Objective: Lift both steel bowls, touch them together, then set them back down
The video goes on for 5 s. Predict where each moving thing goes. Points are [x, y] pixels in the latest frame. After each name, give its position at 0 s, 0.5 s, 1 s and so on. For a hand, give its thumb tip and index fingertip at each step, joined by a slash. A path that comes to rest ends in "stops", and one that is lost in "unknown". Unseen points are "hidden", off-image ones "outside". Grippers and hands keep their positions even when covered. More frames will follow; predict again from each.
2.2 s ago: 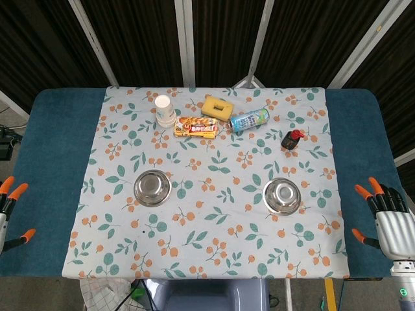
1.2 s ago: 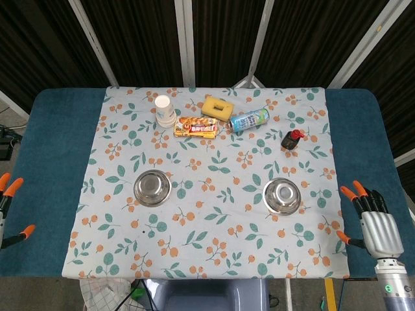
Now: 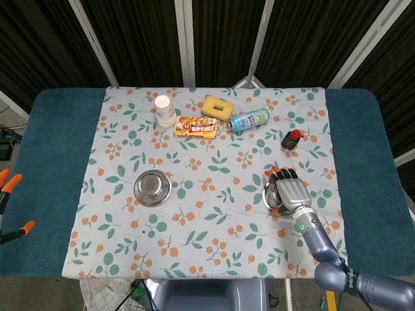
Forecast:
steel bowl: [281, 196] [281, 196] [282, 197] [282, 197] [283, 193] [290, 184] [301, 177] [306, 174] [311, 171] [314, 170] [314, 167]
left robot hand: [34, 222]/[20, 176] [36, 222]/[24, 175] [37, 222]/[25, 175] [40, 222]/[29, 176] [54, 214]/[51, 171] [89, 200]/[96, 158] [126, 198]/[137, 159] [146, 201]/[159, 165] [153, 204]/[166, 170] [155, 203]/[167, 172] [154, 200]/[164, 169]
right robot hand: [271, 212]/[266, 172] [277, 211]/[272, 175] [277, 212]/[273, 177] [278, 213]/[273, 180] [279, 209]/[274, 176] [286, 199]/[282, 165] [296, 192]/[294, 157] [301, 190]/[299, 154] [306, 188]/[305, 152] [308, 186]/[309, 150] [309, 183]/[309, 147]

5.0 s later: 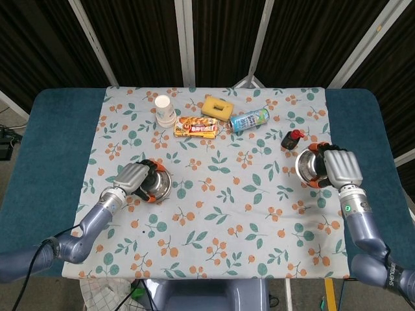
steel bowl: [154, 184] [152, 174] [154, 155] [159, 147] [173, 152] [183, 156] [190, 159] [192, 161] [184, 157] [189, 159] [183, 154]
steel bowl: [314, 167] [309, 163] [285, 151] [257, 148] [238, 150] [230, 152] [219, 157] [215, 157] [227, 150] [216, 160] [226, 155]
left robot hand: [154, 200]/[164, 169] [154, 190]/[161, 158] [158, 172]/[157, 136] [163, 164]/[160, 125] [177, 171]/[176, 129] [187, 174]/[186, 132] [195, 177]/[194, 134] [197, 180]/[197, 136] [189, 178]/[187, 132] [194, 179]/[193, 134] [188, 175]/[186, 130]
right robot hand: [309, 183]/[309, 147] [305, 180]/[305, 143] [279, 168]/[282, 129] [252, 163]/[254, 125] [235, 164]/[234, 126] [227, 168]/[226, 129] [217, 173]/[216, 134] [212, 173]/[211, 135] [222, 166]/[222, 128] [212, 176]/[209, 138] [222, 171]/[221, 133]

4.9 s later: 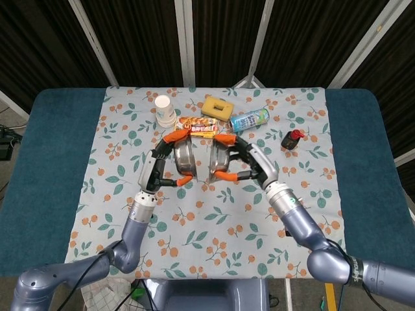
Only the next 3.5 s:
steel bowl: [185, 156] [171, 148] [147, 161] [144, 174] [155, 181] [163, 181] stops
steel bowl: [219, 159] [252, 142] [255, 166] [257, 172] [266, 174] [270, 179] stops
left robot hand: [191, 177]/[189, 132] [177, 168]/[172, 126] [154, 176]/[147, 140] [152, 184]/[146, 154] [162, 190]/[156, 160] [168, 192]/[163, 152] [155, 189]/[152, 145] [101, 185]/[98, 135]
right robot hand: [215, 173]/[215, 137] [247, 162]/[248, 119] [255, 184]/[244, 147] [259, 189]/[244, 157] [268, 189]/[252, 160] [273, 194]/[256, 160] [285, 185]/[271, 140] [324, 172]/[324, 122]

